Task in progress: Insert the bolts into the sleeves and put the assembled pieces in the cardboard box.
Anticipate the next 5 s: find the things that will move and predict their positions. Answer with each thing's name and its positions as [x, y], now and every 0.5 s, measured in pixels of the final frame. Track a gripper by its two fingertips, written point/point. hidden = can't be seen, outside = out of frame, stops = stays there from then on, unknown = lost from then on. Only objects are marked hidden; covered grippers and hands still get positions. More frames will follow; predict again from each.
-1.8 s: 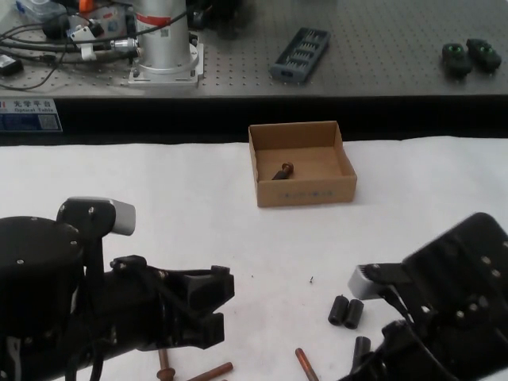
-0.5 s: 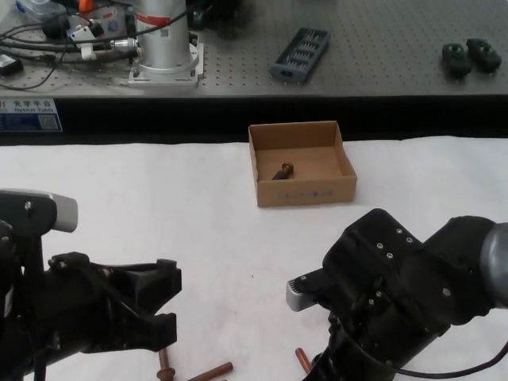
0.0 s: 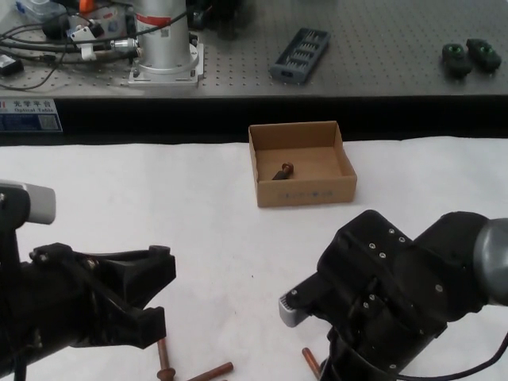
rusty flanged bolt: [319, 375] [377, 379] hidden hidden hidden hidden hidden [337, 375] [323, 358] [304, 344] [298, 341]
black cylindrical sleeve: [160, 261] [159, 259] [156, 257] [156, 257] [156, 257] [155, 256] [154, 255] [150, 248] stops
robot's left gripper: [150, 265]/[164, 269] [147, 260]/[161, 264] [144, 259]/[158, 262] [144, 258]/[158, 262] [144, 259]/[158, 262] [144, 259]/[158, 262] [144, 259]/[158, 262] [136, 248]/[151, 251] stops
robot's right gripper: outside outside outside outside outside outside outside outside [347, 359]/[350, 358] [325, 347]/[327, 347] [303, 334]/[305, 333]

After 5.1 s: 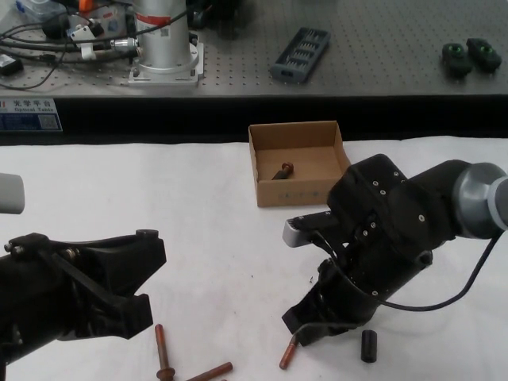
rusty flanged bolt: [298, 341] [296, 340] [294, 336] [297, 339] [300, 342] [302, 343] [303, 343] [305, 341] [309, 339] [289, 291] [267, 241]
robot's right gripper: [304, 335]/[306, 335] [289, 328]/[307, 327] [286, 329]/[305, 330] [273, 334]/[293, 333] [294, 339]/[302, 337] [293, 357]/[315, 346] [302, 350]/[318, 342] [316, 346]/[325, 341] [311, 343]/[315, 341] [285, 286]/[289, 284] [265, 239]/[270, 238]

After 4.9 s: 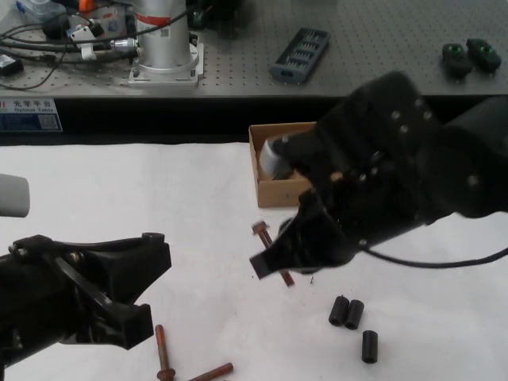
rusty flanged bolt: [273, 252] [245, 193] [214, 155] [192, 164] [185, 186] [171, 196] [167, 199] [181, 215] [203, 222] [214, 209] [215, 210]
black cylindrical sleeve: [155, 249] [157, 273] [162, 288] [173, 288] [180, 284] [179, 276] [179, 273] [191, 281] [210, 283] [225, 279] [224, 278]
robot's left gripper: [142, 251]/[156, 255] [153, 292]/[166, 300] [147, 293]/[159, 301] [171, 292]/[181, 302] [171, 284]/[180, 294] [173, 285]/[182, 294] [170, 273]/[178, 282] [182, 288]/[191, 296] [209, 285]/[218, 292] [220, 283]/[229, 292] [216, 278]/[226, 286]
robot's right gripper: [269, 250]/[273, 248] [242, 177]/[246, 175] [208, 145]/[212, 143] [187, 181]/[191, 179] [186, 192]/[189, 191] [164, 209]/[168, 207] [164, 209]/[168, 207] [175, 232]/[178, 230] [207, 224]/[210, 223] [212, 217]/[215, 216] [212, 217]/[215, 216]

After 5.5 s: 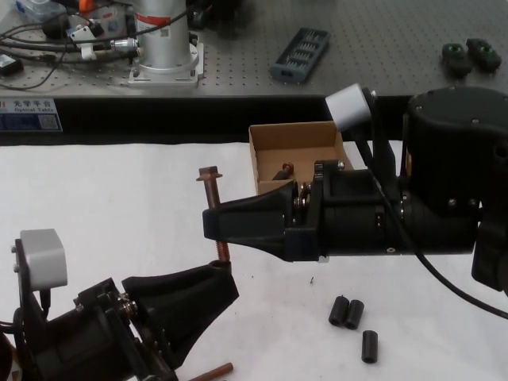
rusty flanged bolt: [217, 214] [215, 217] [214, 219] [215, 221] [217, 228] [218, 235] [219, 239] [219, 246] [217, 285] [244, 251] [258, 215]
black cylindrical sleeve: [223, 279] [226, 283] [225, 283] [226, 283] [228, 285] [228, 284] [226, 280] [225, 281] [217, 274] [246, 241] [260, 206]
robot's left gripper: [215, 278]/[225, 286] [220, 285]/[229, 292] [220, 283]/[228, 290] [220, 283]/[228, 290] [221, 284]/[230, 292] [222, 284]/[230, 290] [218, 277]/[226, 283] [218, 279]/[226, 285] [213, 273]/[223, 280] [235, 237]/[247, 246] [254, 194]/[265, 200]
robot's right gripper: [213, 223]/[216, 221] [212, 225]/[214, 224] [211, 227]/[214, 226] [211, 229]/[213, 228] [215, 241]/[217, 239] [215, 244]/[217, 242] [217, 251]/[219, 249] [218, 261]/[223, 256] [254, 254]/[259, 247] [334, 197]/[339, 193] [384, 243]/[392, 237]

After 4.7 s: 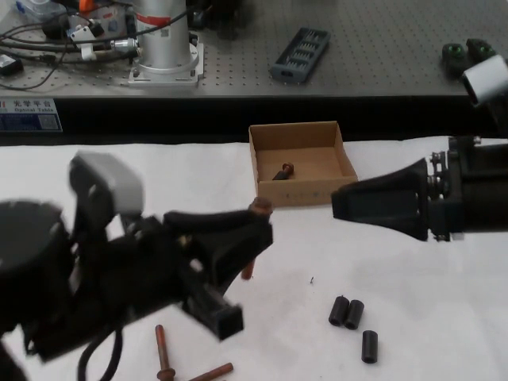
rusty flanged bolt: [255, 237] [260, 200] [265, 163] [275, 142] [284, 138] [283, 143] [274, 142] [270, 153] [274, 161] [274, 166] [271, 173]
black cylindrical sleeve: [257, 228] [262, 191] [268, 155] [278, 134] [287, 132] [286, 138] [276, 137] [273, 148] [276, 156] [276, 162] [273, 172]
robot's left gripper: [254, 216]/[266, 224] [264, 188]/[275, 193] [274, 157]/[285, 160] [276, 141]/[286, 143] [288, 125]/[298, 127] [292, 139]/[302, 141] [280, 134]/[289, 135] [274, 139]/[283, 142] [277, 151]/[286, 154] [278, 152]/[290, 155] [291, 134]/[305, 136]
robot's right gripper: [341, 203]/[347, 200] [410, 263]/[411, 261] [420, 336]/[420, 336] [426, 367]/[426, 367] outside outside outside outside outside outside outside

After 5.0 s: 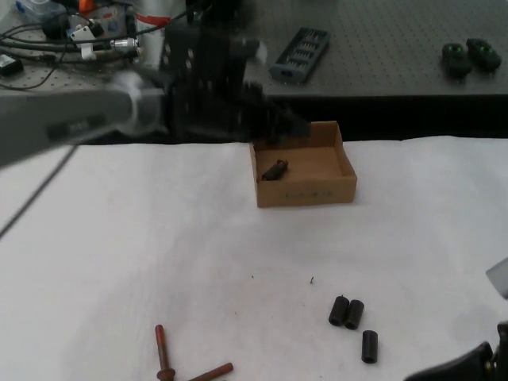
black cylindrical sleeve: [354, 314] [354, 314] [354, 314] [354, 314] [354, 314] [354, 314] [354, 314] [354, 314] [357, 315] [378, 319] [403, 322]
black cylindrical sleeve: [339, 310] [339, 310] [339, 310] [339, 310] [339, 310] [339, 310] [339, 310] [339, 310] [342, 312] [347, 314] [349, 315]
robot's left gripper: [291, 134]/[305, 136] [293, 130]/[306, 132] [308, 139]/[318, 137] [290, 197]/[304, 198] [299, 247]/[314, 251] [323, 264]/[339, 271] [322, 292]/[338, 299] [331, 304]/[348, 311] [329, 302]/[345, 309] [343, 317]/[360, 325] [350, 307]/[367, 314]
robot's right gripper: outside [402, 337]/[403, 337] [401, 338]/[401, 337] [412, 322]/[412, 322] [460, 292]/[461, 292] [476, 307]/[490, 303] [477, 312]/[491, 308] [477, 312]/[491, 308] [477, 312]/[490, 309] [477, 332]/[490, 328] [477, 334]/[490, 329]

